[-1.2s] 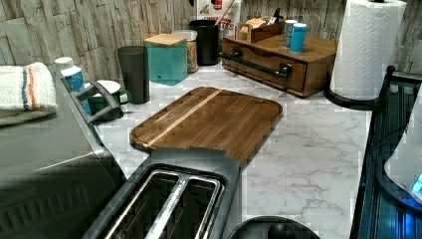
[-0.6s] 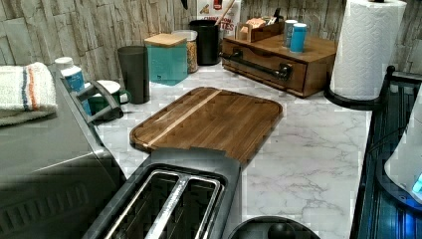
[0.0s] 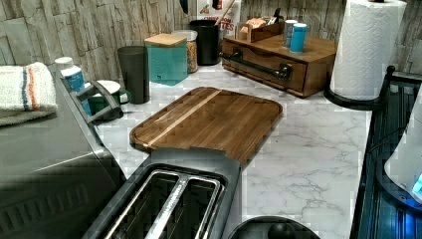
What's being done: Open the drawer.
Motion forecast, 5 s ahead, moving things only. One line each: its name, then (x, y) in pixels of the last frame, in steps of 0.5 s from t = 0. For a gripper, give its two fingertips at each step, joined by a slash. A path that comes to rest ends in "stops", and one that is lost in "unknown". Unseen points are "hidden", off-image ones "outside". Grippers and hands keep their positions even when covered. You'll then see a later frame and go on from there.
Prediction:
black robot gripper: (186, 13)/(214, 5) (204, 19)/(230, 15) (230, 26)/(255, 22) (234, 31)/(257, 24) (231, 37)/(254, 28) (233, 56)/(253, 45) (235, 68)/(253, 56) (230, 69)/(248, 57) (230, 71)/(248, 59) (232, 74)/(249, 62) (235, 80)/(253, 67)

